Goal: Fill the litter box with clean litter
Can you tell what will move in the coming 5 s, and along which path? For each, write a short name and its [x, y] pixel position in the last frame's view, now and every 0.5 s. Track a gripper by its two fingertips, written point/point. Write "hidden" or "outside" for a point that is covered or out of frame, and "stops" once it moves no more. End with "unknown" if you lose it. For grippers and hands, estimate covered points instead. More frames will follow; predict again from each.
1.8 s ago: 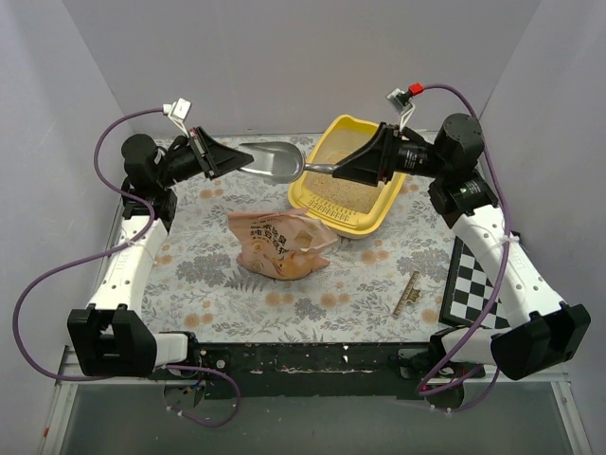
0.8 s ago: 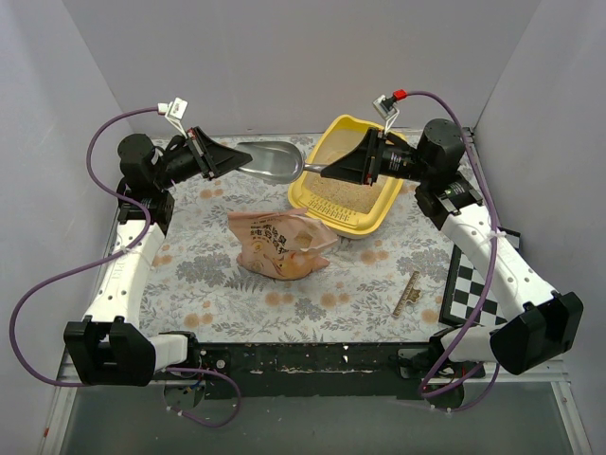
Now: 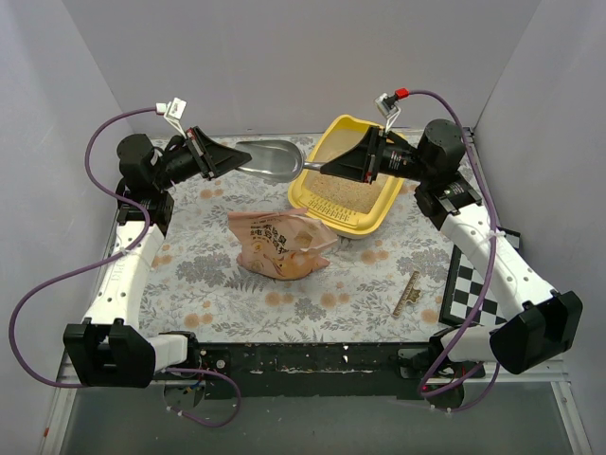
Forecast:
metal scoop: [285, 162] [289, 169] [331, 181] [352, 195] [353, 208] [344, 220] [327, 227] [309, 234] [296, 241] hidden hidden
peach printed litter bag: [282, 245] [282, 245] [282, 245] [282, 245] [283, 245] [284, 246] [284, 246] [284, 246] [282, 247] [270, 251] [262, 253]
robot's left gripper: [250, 155]/[251, 154] [250, 157]/[255, 158] [264, 179]/[279, 196] [257, 191]/[276, 220] [267, 221]/[270, 225] [263, 225]/[264, 226] [262, 226]/[263, 228] [262, 229]/[263, 230] [262, 229]/[263, 230] [257, 227]/[258, 229] [249, 227]/[251, 228]
robot's right gripper: [320, 167]/[321, 167] [326, 172]/[327, 172] [372, 181]/[376, 180] [384, 207]/[388, 206] [384, 215]/[388, 214] [369, 225]/[373, 224] [340, 230]/[344, 228] [318, 226]/[323, 225] [302, 236]/[306, 236] [290, 247]/[292, 248] [286, 243]/[287, 244]

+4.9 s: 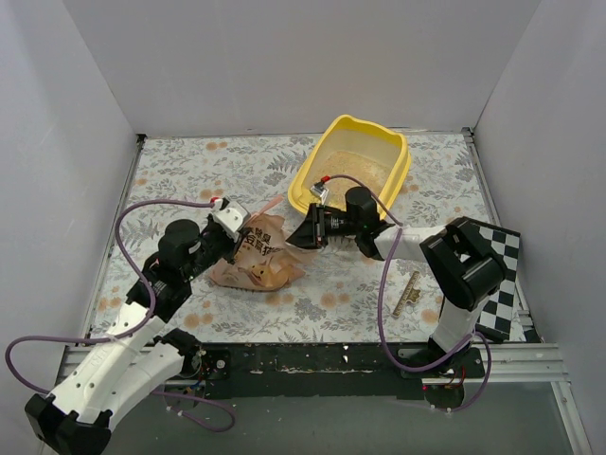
metal scoop: hidden [293, 237] [303, 235] [315, 232] [321, 227] [335, 208] [359, 182] [367, 160] [360, 142] [349, 152] [328, 201]
robot's right gripper: [283, 244]/[285, 245] [309, 233]/[309, 234] [331, 231]/[331, 232] [348, 232]/[349, 234] [354, 231]/[354, 232] [364, 208]/[365, 210] [384, 179]/[385, 183] [386, 160]/[390, 162] [368, 144]/[374, 143] [358, 154]/[364, 152] [349, 196]/[354, 193]

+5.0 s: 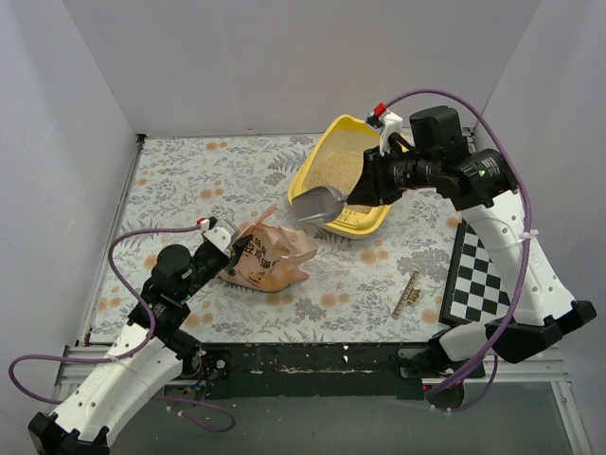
metal scoop: [327, 204] [312, 238] [293, 243] [284, 250] hidden [275, 253] [290, 243] [304, 244] [315, 251] [321, 241] [329, 224]
robot's right gripper: [349, 198]/[353, 196] [335, 229]/[339, 227] [304, 235]/[308, 233] [289, 244]/[293, 243] [278, 256]/[280, 256] [289, 246]/[290, 247] [312, 234]/[313, 235] [332, 236]/[333, 237] [347, 249]/[347, 250] [353, 244]/[354, 245] [363, 232]/[364, 234]

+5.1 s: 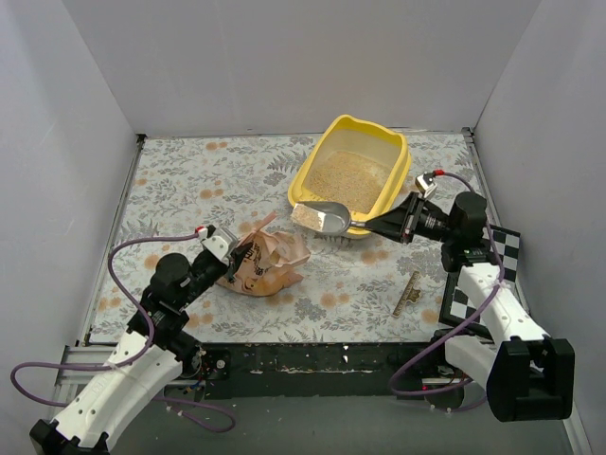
metal scoop: [331, 219] [362, 172] [377, 163] [372, 157] [355, 156] [322, 195] [308, 229] [291, 246] [279, 253] hidden hidden
robot's right gripper: [367, 222]/[367, 224] [390, 178]/[391, 181] [400, 169]/[403, 172] [381, 155]/[387, 155] [363, 153]/[369, 151] [338, 199]/[343, 197] [330, 222]/[334, 220] [303, 237]/[307, 234] [281, 246]/[285, 245] [273, 259]/[275, 259] [268, 256]/[270, 256]

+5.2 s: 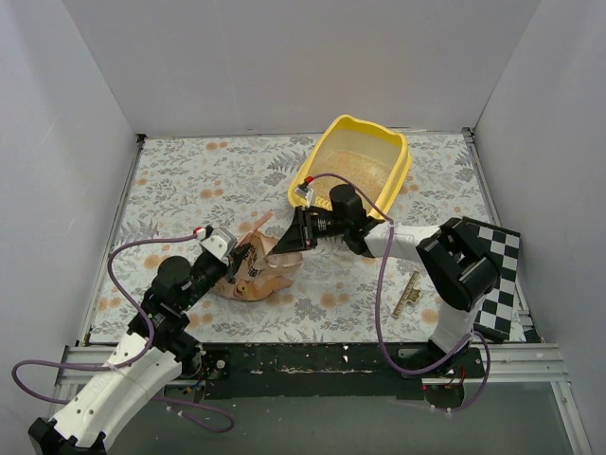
metal scoop: hidden [282, 246] [292, 246] [306, 247] [316, 242] [339, 217] [363, 191] [386, 165] [376, 153] [380, 140] [416, 174]
robot's right gripper: [273, 249]/[275, 249] [295, 241]/[296, 241] [319, 240]/[320, 241] [336, 244]/[337, 245] [349, 242]/[350, 243] [359, 223]/[359, 224] [385, 186]/[387, 189] [401, 168]/[405, 170] [382, 154]/[387, 154] [385, 140]/[391, 140] [431, 181]/[437, 184]

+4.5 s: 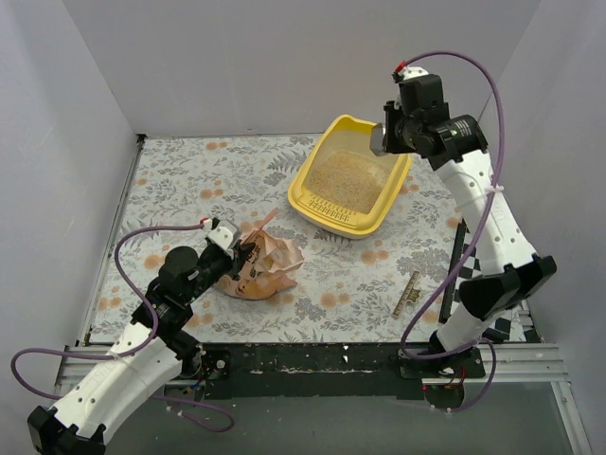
metal scoop: [381, 139] [418, 176] [422, 217] [423, 214] [422, 208] [420, 206] hidden [419, 206] stops
peach printed litter bag: [259, 264] [259, 264] [259, 264] [259, 264] [259, 264] [259, 264] [269, 256] [305, 249] [311, 254] [306, 262] [303, 264]
robot's left gripper: [254, 242]/[256, 243] [257, 243]/[258, 244] [259, 242]/[260, 243] [263, 242]/[264, 243] [265, 241]/[267, 242] [265, 240]/[266, 241] [263, 233]/[264, 234] [301, 221]/[302, 222] [296, 237]/[297, 239] [287, 250]/[287, 252] [287, 252]/[287, 253]
robot's right gripper: [387, 142]/[394, 142] [431, 182]/[437, 185] [422, 229]/[425, 233] [426, 217]/[427, 222] [417, 222]/[419, 234] [405, 217]/[415, 237] [354, 218]/[372, 221] [370, 210]/[393, 200] [359, 239]/[375, 217] [357, 246]/[365, 220] [352, 246]/[353, 221]

